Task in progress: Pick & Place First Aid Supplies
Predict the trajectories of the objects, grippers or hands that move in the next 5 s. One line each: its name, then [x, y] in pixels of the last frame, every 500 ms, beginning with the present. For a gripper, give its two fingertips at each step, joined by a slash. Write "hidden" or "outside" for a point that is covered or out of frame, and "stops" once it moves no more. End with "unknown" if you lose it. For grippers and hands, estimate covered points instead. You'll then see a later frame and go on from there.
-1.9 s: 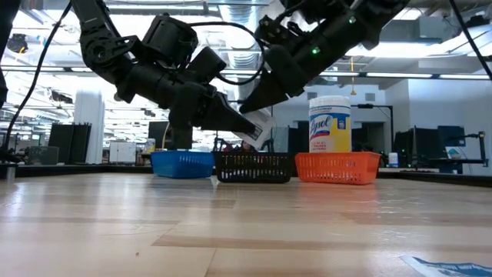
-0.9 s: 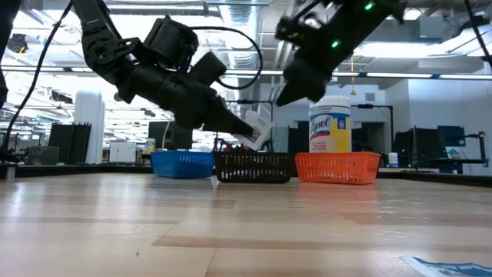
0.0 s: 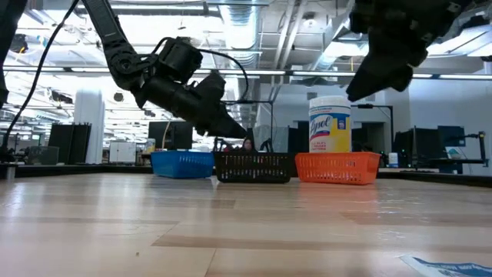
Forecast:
red and white packet: hidden hidden hidden hidden hidden hidden [364, 139] [335, 135] hidden hidden hidden
robot's left gripper: [243, 137]/[245, 135] [245, 90]/[247, 87] [240, 99]/[241, 96] stops
robot's right gripper: [348, 95]/[349, 99] [346, 103]/[341, 114] outside outside outside outside [346, 131]/[346, 131] [338, 139]/[342, 139] [349, 136]/[350, 139] outside/[490, 125] outside

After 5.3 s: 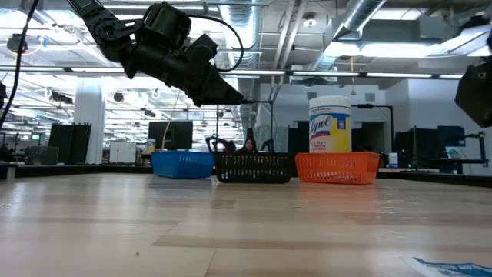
red and white packet: hidden hidden [469, 212] [461, 211] [447, 209] [446, 207] [414, 199] hidden hidden hidden hidden
robot's right gripper: outside outside outside outside/[490, 202] [420, 188]/[407, 190] [435, 233]/[413, 222] [409, 207]/[408, 207] [361, 138]/[361, 138] [344, 138]/[345, 136] [402, 149]/[402, 150] outside

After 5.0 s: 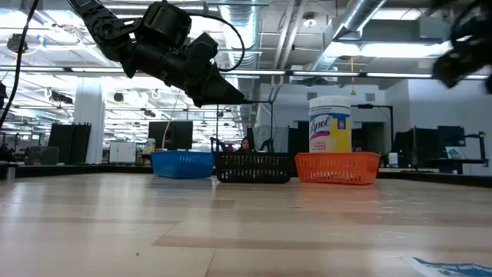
striped white packet: hidden hidden hidden hidden hidden [287, 127] [262, 144] [258, 138] [255, 133] [253, 129] [255, 127]
robot's left gripper: [240, 101]/[241, 98] [242, 99]/[242, 95] [243, 97]/[243, 93] [243, 97]/[243, 93] [245, 92]/[244, 88] [251, 99]/[250, 96] [253, 125]/[253, 124] [252, 128]/[252, 126] [251, 128]/[251, 128] [252, 127]/[252, 127] [252, 123]/[252, 123]
robot's right gripper: outside outside outside outside [484, 138]/[483, 139] [294, 118]/[294, 118] [278, 137]/[278, 137] [271, 128]/[271, 128] [266, 122]/[268, 122] [254, 115]/[258, 115] [261, 126]/[265, 125]

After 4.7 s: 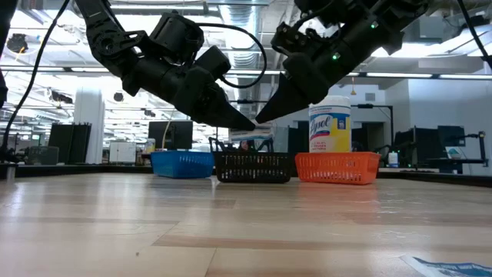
striped white packet: [253, 129] [256, 126] [256, 128] [256, 128] [240, 138] hidden hidden hidden hidden hidden hidden
robot's left gripper: [252, 126]/[252, 126] [252, 123]/[252, 123] [252, 126]/[252, 126] [252, 126]/[252, 126] [238, 136]/[238, 136] [191, 117]/[192, 117] [181, 151]/[183, 151] [177, 145]/[180, 147] [222, 122]/[222, 120] [224, 114]/[222, 110] [224, 112]/[221, 108]
robot's right gripper: [257, 121]/[261, 119] [261, 126]/[263, 126] [266, 131]/[267, 131] [275, 139]/[275, 139] [273, 139]/[276, 138] [272, 138]/[276, 137] [272, 138]/[275, 137] [272, 137]/[275, 137] [270, 136]/[274, 136] [283, 127]/[283, 128] outside

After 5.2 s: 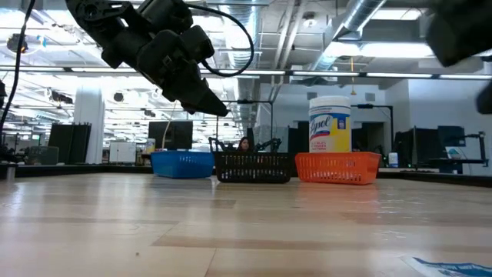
wrapped gauze roll: hidden hidden hidden [317, 97] [284, 87] [270, 93] [264, 93] [263, 90] stops
robot's left gripper: [224, 112]/[221, 108] [225, 111]/[222, 107] [225, 111]/[222, 107] [226, 109]/[224, 105] [246, 78]/[246, 73] [254, 95]/[256, 91] [259, 97]/[261, 93] [261, 92]/[261, 92] [258, 101]/[258, 101] [255, 86]/[255, 86] [255, 89]/[255, 89]
robot's right gripper: outside outside outside [459, 160]/[456, 160] [284, 101]/[285, 100] [278, 103]/[279, 102] [275, 101]/[276, 100] [271, 99]/[273, 97] [275, 64]/[280, 61] [259, 86]/[260, 87] [267, 91]/[267, 92]

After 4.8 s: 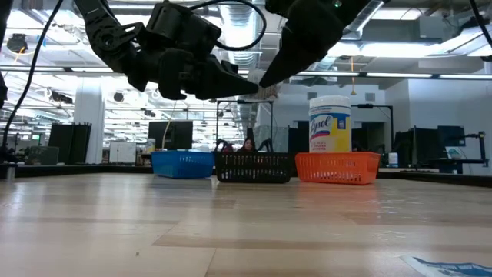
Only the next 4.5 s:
wrapped gauze roll: [260, 85] [264, 89] [264, 90] [264, 92] [264, 93] [264, 96] [265, 97] [266, 96] stops
robot's left gripper: [255, 88]/[255, 88] [255, 90]/[255, 90] [257, 91]/[257, 91] [256, 94]/[255, 94] [255, 91]/[255, 91] [255, 97]/[254, 97] stops
robot's right gripper: [262, 87]/[262, 87] [271, 94]/[271, 94] [275, 92]/[275, 92] [278, 97]/[279, 97] [273, 93]/[271, 99] [273, 91]/[272, 94] [283, 95]/[283, 96] [288, 88]/[288, 89] [280, 100]/[278, 102] [281, 100]/[281, 100]

